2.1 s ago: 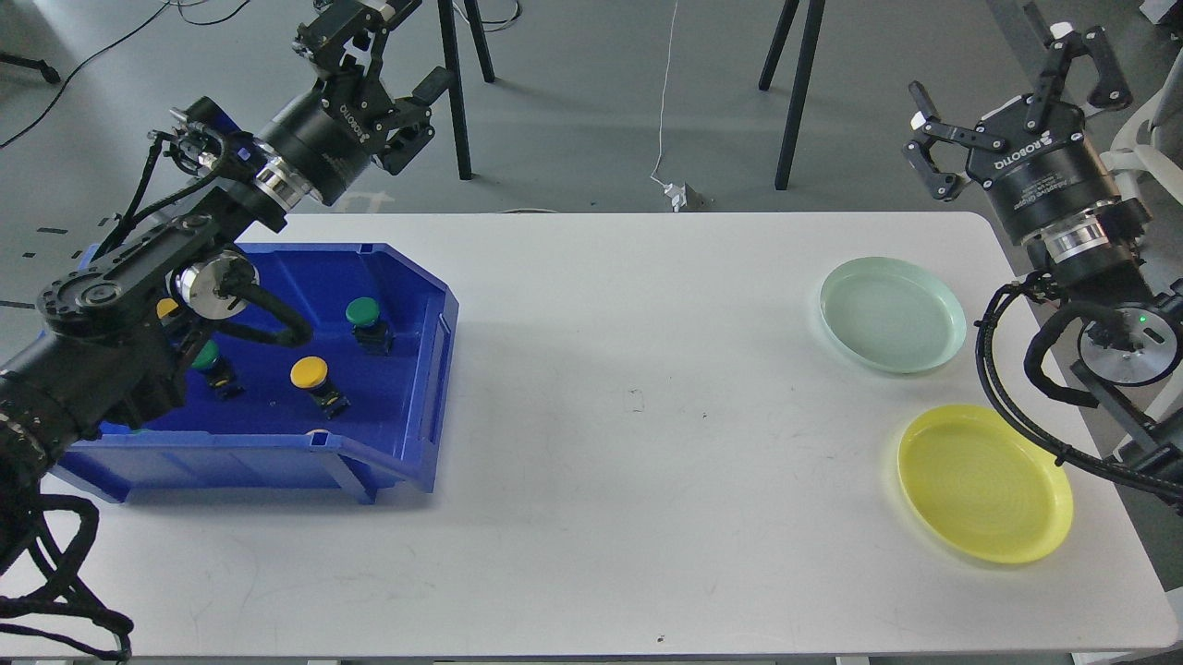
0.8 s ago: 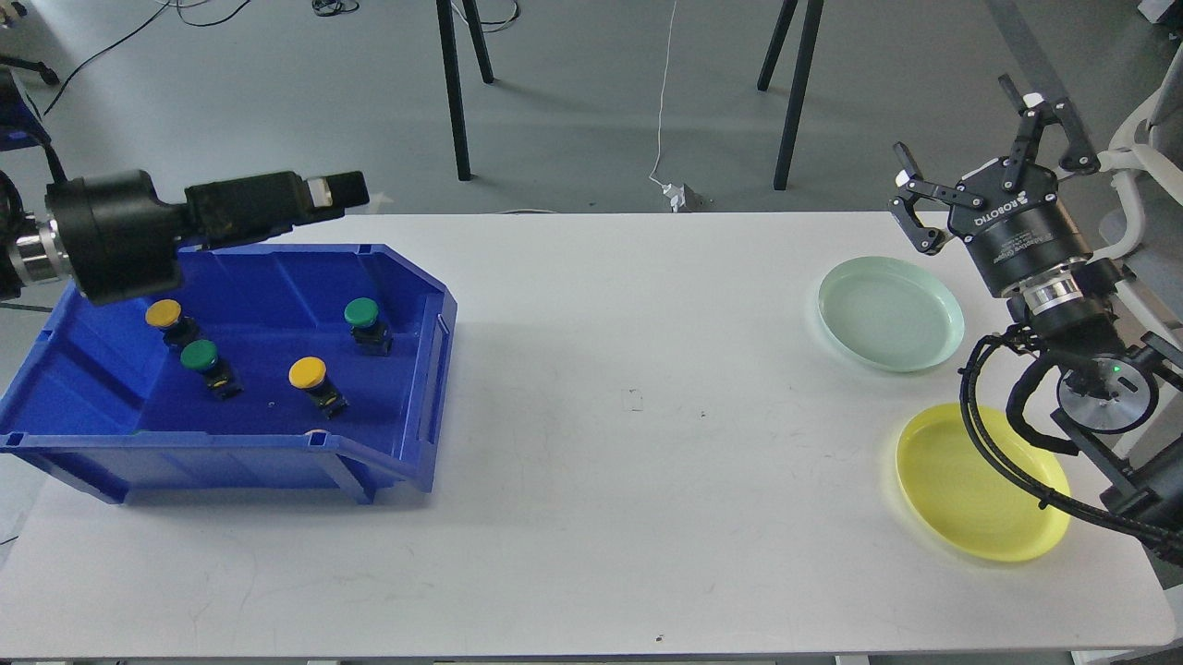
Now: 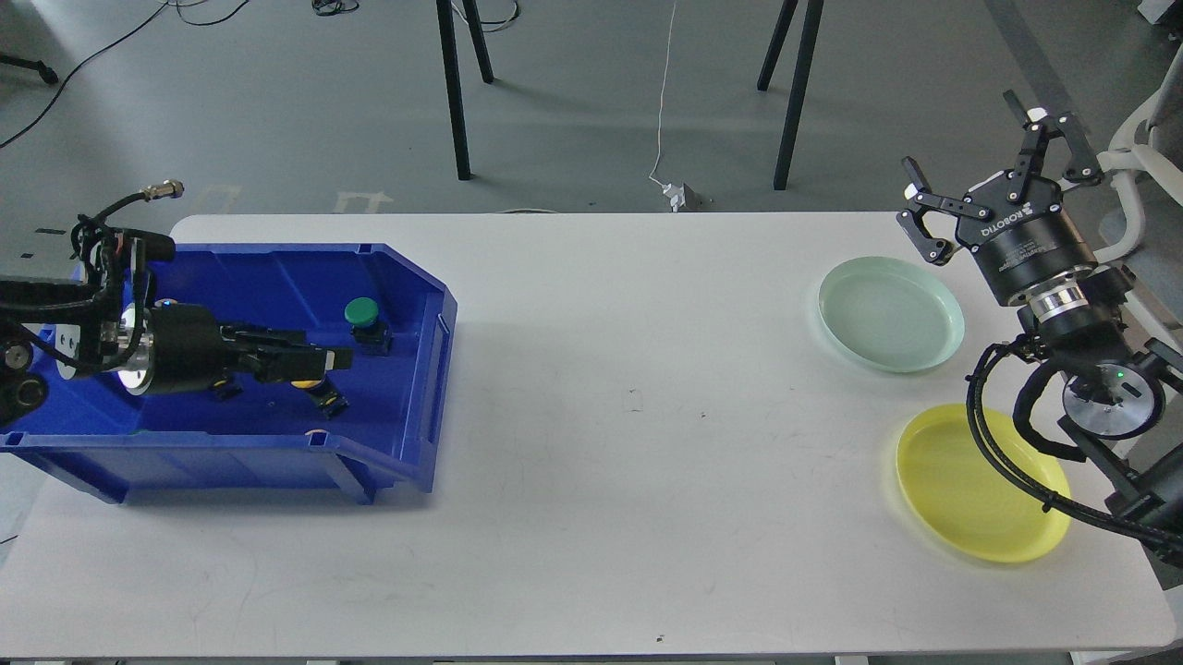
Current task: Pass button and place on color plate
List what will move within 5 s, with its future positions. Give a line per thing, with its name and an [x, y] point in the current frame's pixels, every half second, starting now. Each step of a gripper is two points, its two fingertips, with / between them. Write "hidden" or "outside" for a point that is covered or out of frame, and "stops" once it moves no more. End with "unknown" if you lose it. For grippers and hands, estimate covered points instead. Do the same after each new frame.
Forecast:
yellow push button: [320, 386] [320, 386] [320, 386] [320, 386] [320, 386] [320, 386] [320, 386] [320, 379] [383, 268] [553, 161] [666, 227]
robot's left gripper: [341, 357]/[296, 346] [337, 349]/[290, 338] [329, 361]/[281, 350] [327, 362]/[278, 352] [326, 374]/[278, 364] [322, 381]/[288, 373] [318, 379]/[295, 374] [313, 370]/[303, 368] [360, 261]/[351, 260] [546, 149]/[543, 159] [643, 218]/[638, 227]
robot's right gripper: [1007, 95]/[913, 155] [1008, 96]/[914, 155] [1006, 110]/[913, 168] [1008, 112]/[916, 170] [1009, 116]/[917, 173] [1009, 120]/[917, 177] [1008, 128]/[917, 184] [1011, 131]/[920, 187] [1080, 84]/[971, 136] [1051, 105]/[943, 158] [847, 221]/[775, 292]

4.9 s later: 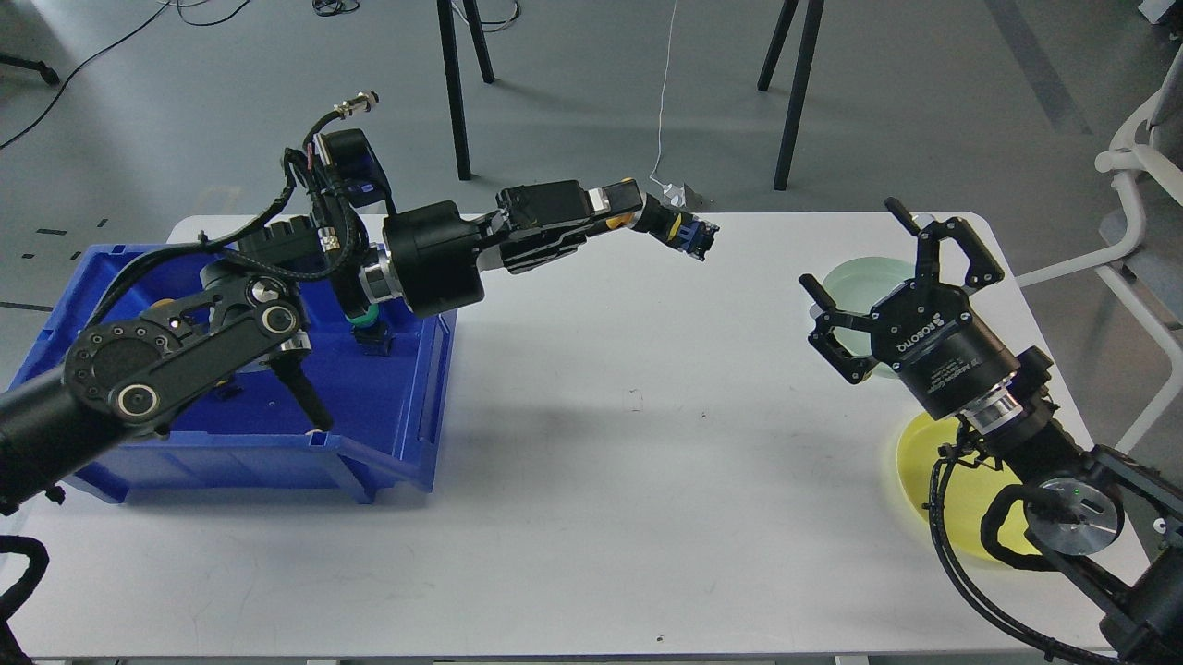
yellow push button: [664, 222] [680, 255] [680, 255] [680, 255] [680, 255] [680, 255] [680, 255] [677, 255] [764, 285] [887, 326] [973, 392]
robot's left gripper: [634, 209]/[629, 218] [652, 242]/[646, 249] [650, 240]/[644, 247] [651, 240]/[645, 247] [650, 240]/[645, 247] [651, 239]/[645, 247] [650, 239]/[644, 246] [651, 237]/[641, 249] [651, 218]/[631, 250] stops
robot's right gripper: [875, 210]/[799, 279] [782, 224]/[720, 297] [755, 240]/[695, 315] [747, 243]/[688, 317] [733, 240]/[675, 311] [714, 230]/[669, 286] [698, 240]/[674, 270] [685, 251]/[684, 251] [694, 247]/[694, 247] [897, 261]/[897, 261] [999, 409]/[998, 409]

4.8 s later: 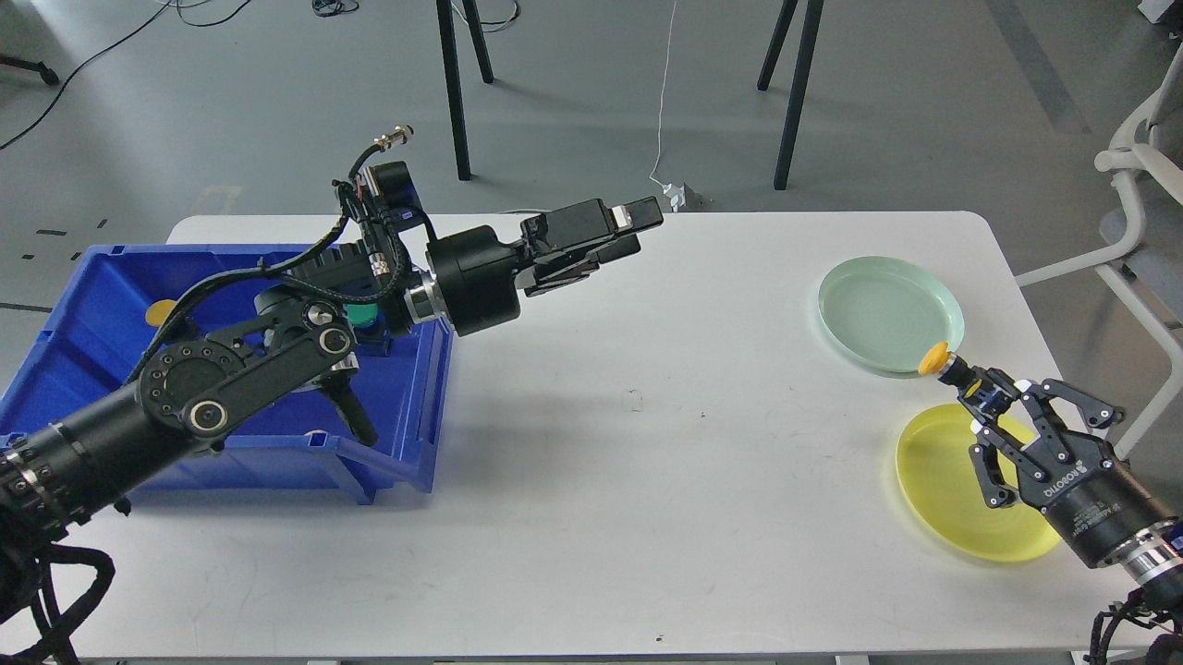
yellow push button: [967, 381] [987, 416] [1008, 452] [1025, 466] [1031, 470] stops
robot's left gripper: [652, 217]/[633, 250] [650, 217]/[631, 250] [650, 217]/[631, 250] [649, 214]/[630, 247] [489, 103]/[501, 160] [295, 121]/[313, 179] [298, 196]/[257, 207] [198, 322]/[139, 308] [197, 343]/[139, 333] [231, 349]/[175, 339] [230, 363]/[174, 354]
robot's right gripper: [978, 377]/[977, 378] [1038, 455]/[1030, 461] [1033, 462]/[1007, 486] [1034, 436]/[986, 474] [1004, 192]/[920, 251] [894, 57]/[803, 130] [920, 77]/[827, 146] [921, 94]/[831, 161] [925, 95]/[834, 162] [930, 104]/[840, 170] [930, 108]/[840, 173]

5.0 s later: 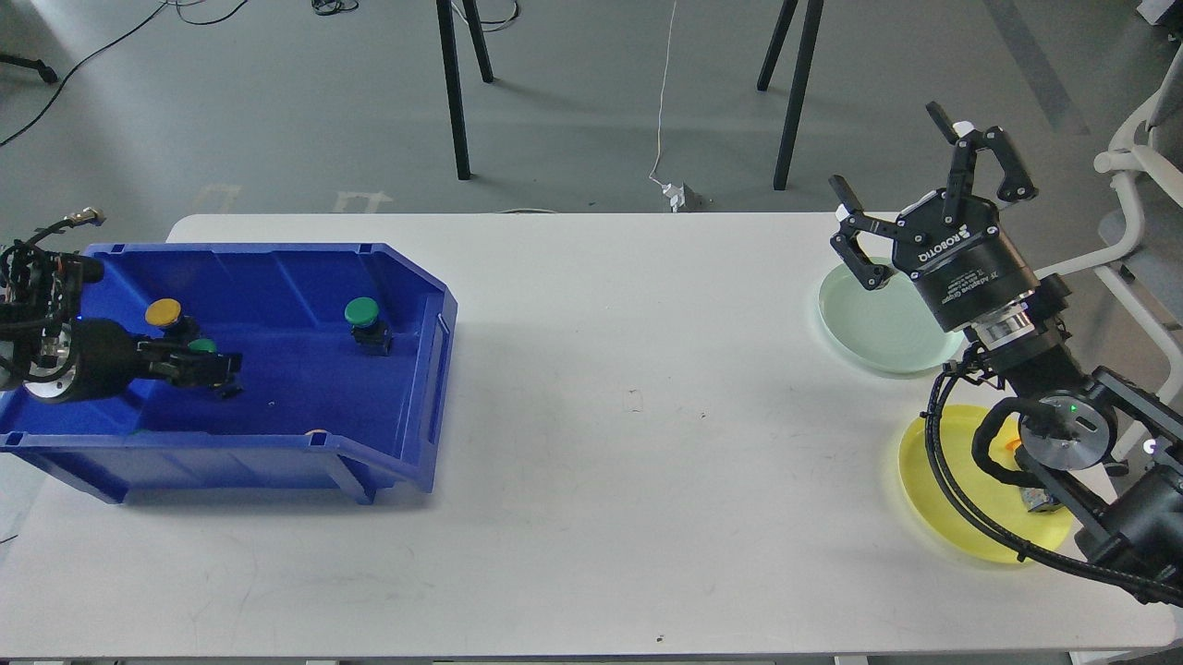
green push button: [211, 368] [211, 368] [211, 368] [211, 368] [211, 368] [211, 365] [209, 355] [346, 263] [550, 193] [647, 211] [664, 218]
robot's left gripper: [230, 363]/[174, 354] [222, 361]/[165, 354] [226, 360]/[174, 354] [220, 355]/[188, 350] [211, 356]/[193, 354] [207, 352]/[192, 350] [199, 344]/[185, 342] [229, 224]/[217, 223] [588, 170]/[583, 178] [618, 194]/[613, 203] [633, 202]/[628, 211]
robot's right gripper: [930, 108]/[840, 173] [936, 109]/[846, 175] [938, 113]/[848, 177] [947, 113]/[857, 178] [953, 116]/[861, 180] [953, 121]/[862, 185] [953, 123]/[862, 187] [960, 118]/[868, 181] [953, 149]/[871, 220] [817, 167]/[757, 245] [726, 176]/[675, 253]

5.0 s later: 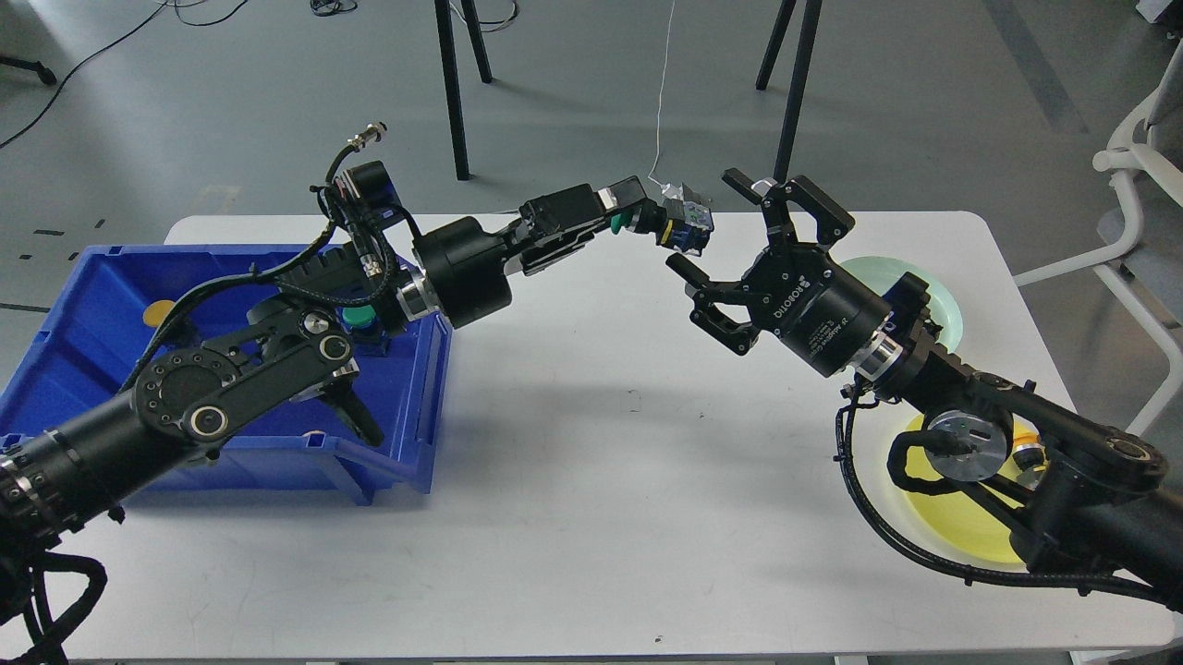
green push button: [664, 218] [660, 218] [654, 218] [653, 225] [760, 202] [897, 244] [940, 281] [935, 286] [921, 294] [914, 296] [911, 297]
robot's left gripper: [633, 202]/[628, 211] [630, 201]/[625, 209] [626, 201]/[621, 209] [627, 198]/[616, 217] [623, 189]/[606, 223] [623, 197]/[607, 231] [623, 197]/[607, 231] [620, 196]/[604, 230] [620, 196]/[604, 230] [620, 195]/[604, 230] [427, 58]/[451, 124]
robot's right gripper: [725, 176]/[674, 253] [698, 189]/[656, 259] [664, 208]/[647, 237] [658, 222]/[658, 222] [715, 198]/[715, 199] [929, 247]/[928, 248] [944, 280]/[944, 281] [945, 274]/[940, 298] [939, 269]/[932, 304] [928, 260]/[918, 306] [915, 39]/[840, 119]

